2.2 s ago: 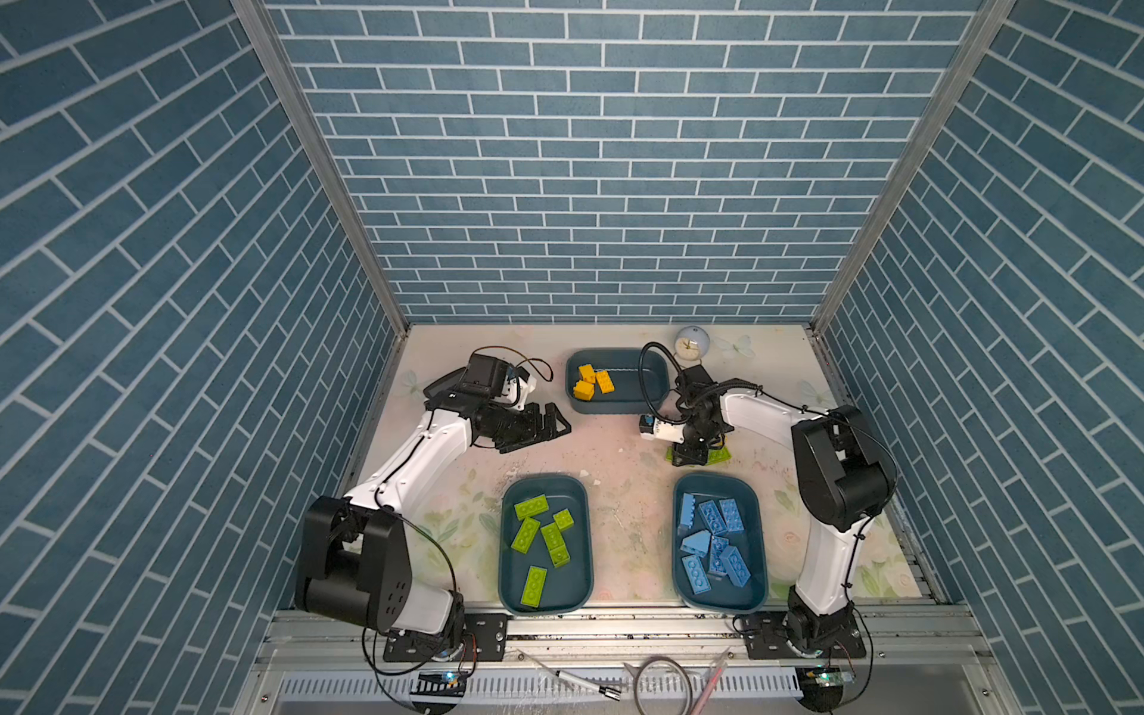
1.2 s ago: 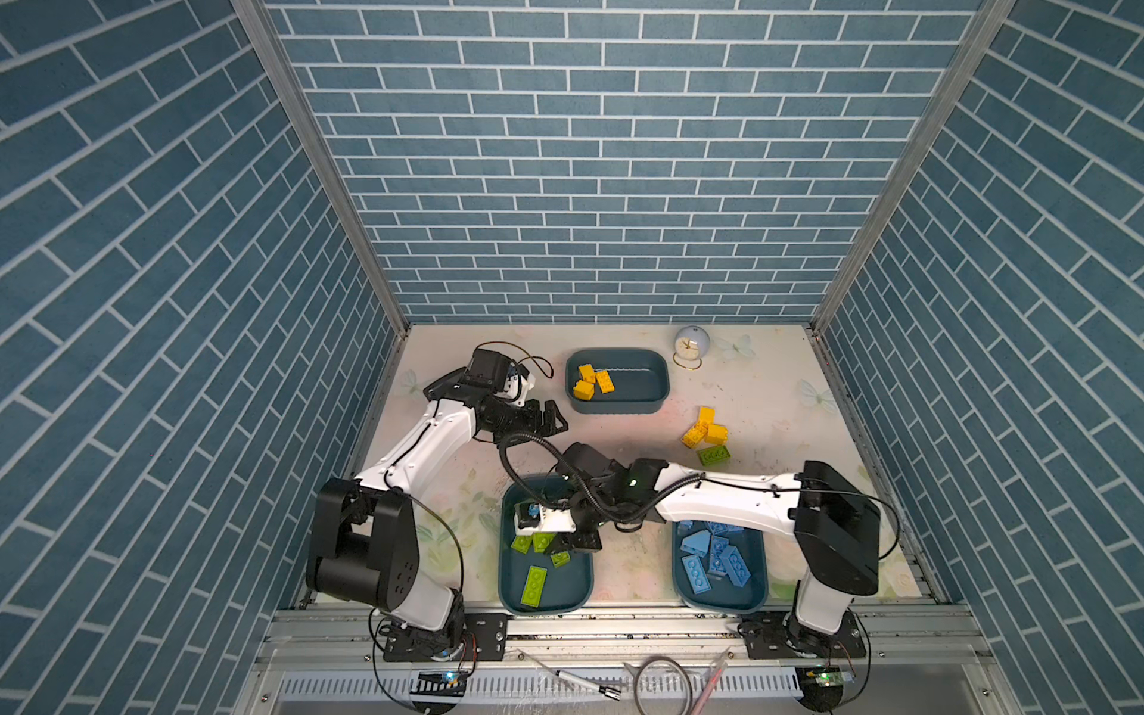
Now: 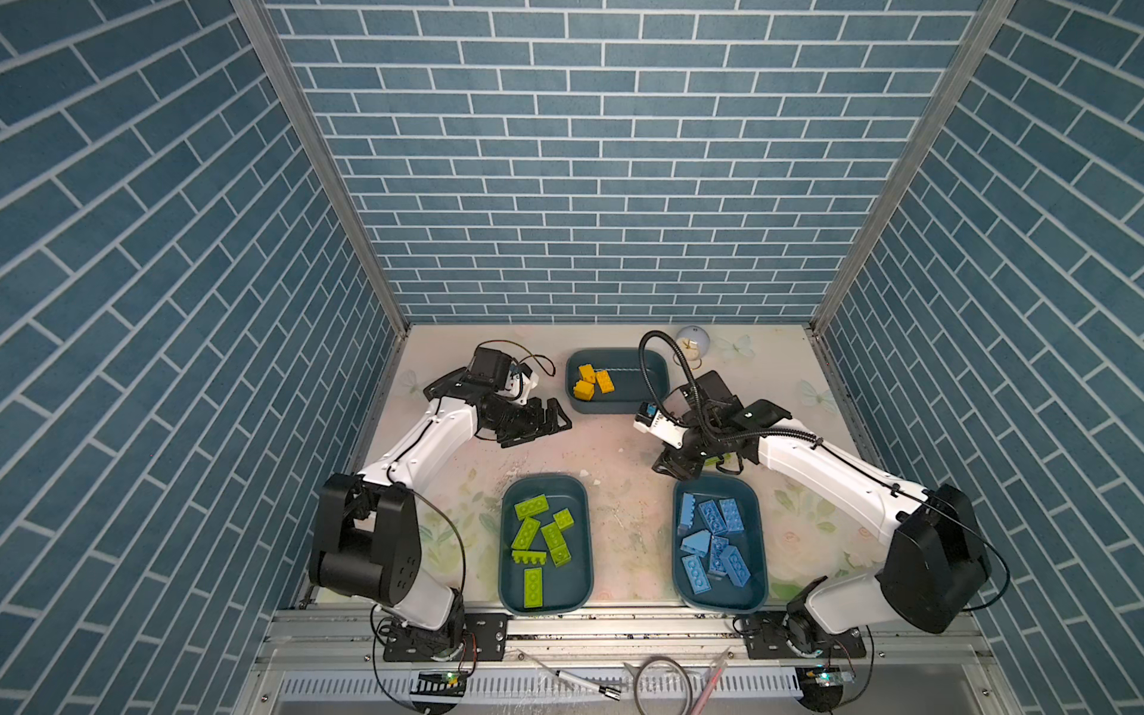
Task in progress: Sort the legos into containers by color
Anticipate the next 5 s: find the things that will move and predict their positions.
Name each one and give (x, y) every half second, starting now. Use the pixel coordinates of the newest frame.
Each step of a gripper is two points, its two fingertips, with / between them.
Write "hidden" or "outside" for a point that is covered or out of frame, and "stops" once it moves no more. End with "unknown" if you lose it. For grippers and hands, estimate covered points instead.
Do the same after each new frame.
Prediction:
yellow lego brick: hidden hidden hidden (694, 404) (665, 379) (632, 373) stops
robot's right gripper: (655, 470)/(664, 447) (695, 429)/(719, 423) (696, 410)/(720, 412) (698, 412)/(712, 414) (659, 369)/(672, 369) (622, 364)/(635, 364) (619, 367)/(639, 366) (677, 417)/(704, 421) (680, 430)/(705, 440) (682, 432)/(694, 436) (666, 389)/(680, 393)

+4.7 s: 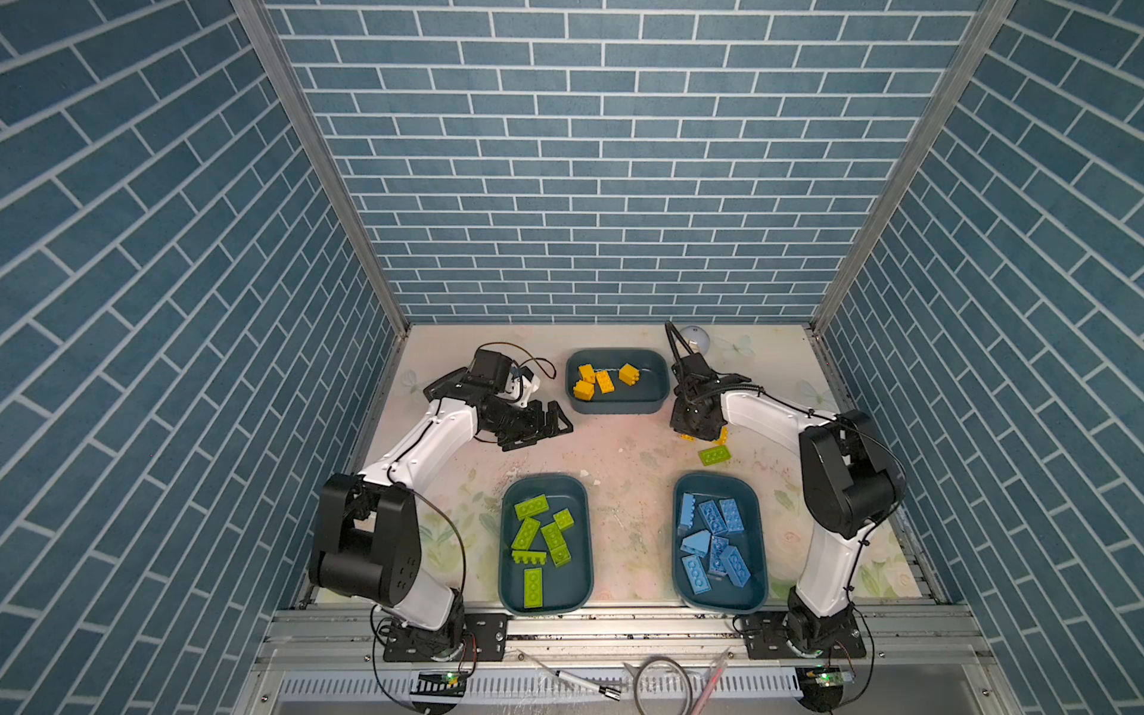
yellow lego brick: (690, 429) hidden (645, 384) (649, 384) (651, 384) (651, 384) (651, 384) (651, 384) (651, 384) (651, 384) hidden
yellow lego brick: (717, 433) (717, 433) (717, 433) (717, 433) (717, 433) hidden hidden hidden (676, 388) (645, 385) (627, 388)
robot's right gripper: (680, 425)/(694, 429) (651, 369)/(664, 372) (639, 378)/(659, 378) (671, 384)/(695, 385) (709, 425)/(739, 430) (706, 443)/(730, 427) (712, 444)/(726, 426) (709, 433)/(716, 424) (667, 395)/(675, 387) (627, 379)/(634, 371) (626, 390)/(639, 376)

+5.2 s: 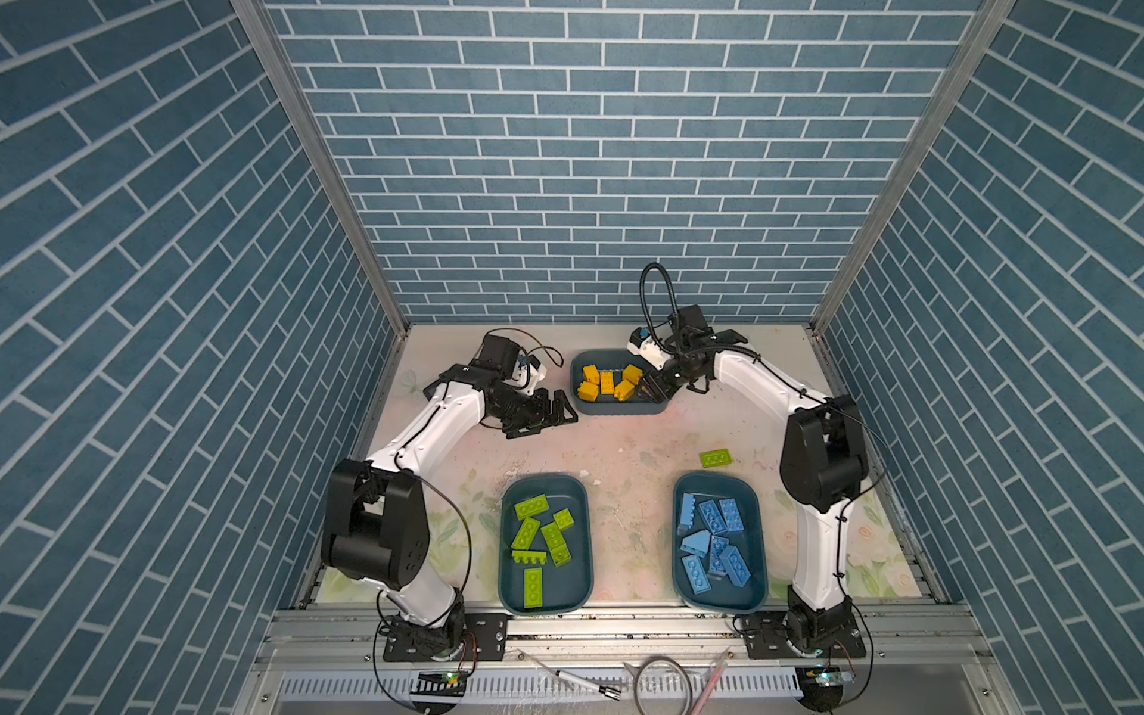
green lego brick: (715, 458) (715, 458) (715, 458) (715, 458) (713, 446) (688, 443) (599, 485) (568, 560) (565, 585) stops
robot's left gripper: (542, 430)/(577, 419) (543, 431)/(578, 421) (543, 432)/(578, 423) (543, 433)/(578, 425) (543, 435)/(578, 427) (543, 430)/(577, 422) (541, 427)/(574, 417) (539, 427)/(572, 415) (513, 419)/(549, 409) (465, 407)/(509, 409) (462, 390)/(506, 393)
robot's right gripper: (635, 395)/(651, 380) (710, 447)/(724, 427) (724, 467)/(733, 443) (719, 472)/(724, 448) (709, 455)/(711, 445) (690, 437)/(693, 426) (596, 493)/(596, 478) (558, 566)/(552, 542) (590, 507)/(592, 474) (709, 435)/(738, 418) (754, 427)/(798, 427)

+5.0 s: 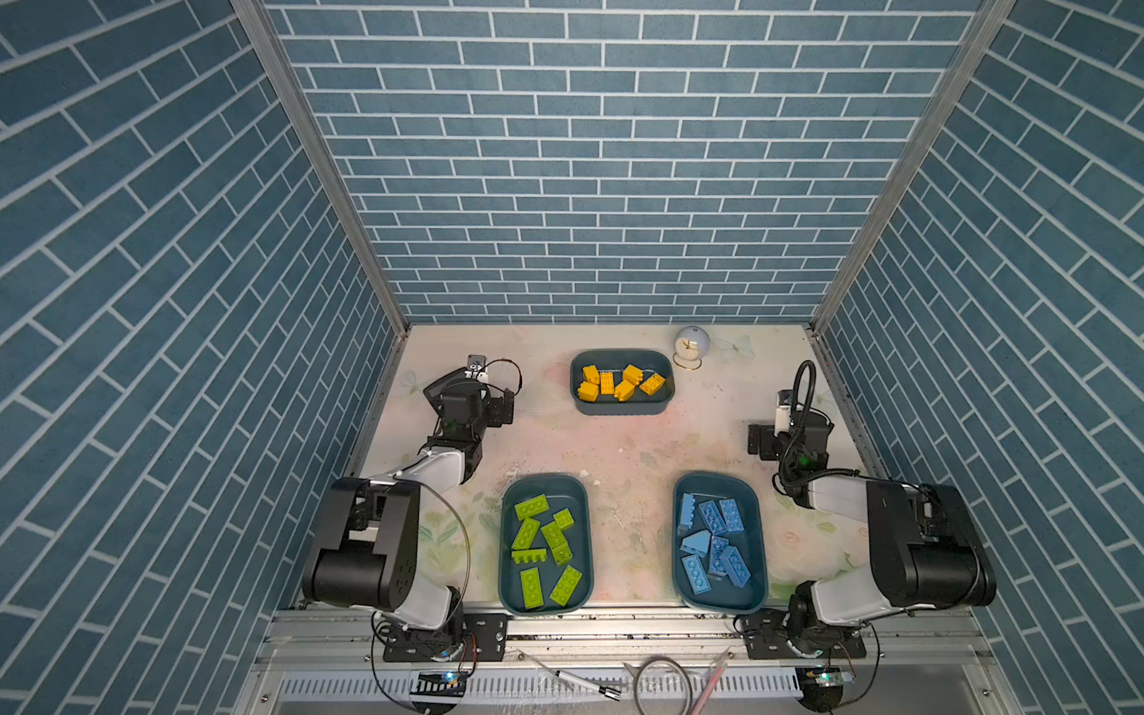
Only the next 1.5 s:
robot's left gripper: (462, 389)/(506, 392) (453, 392)/(499, 394) (448, 421)/(494, 422) (451, 423)/(494, 424)

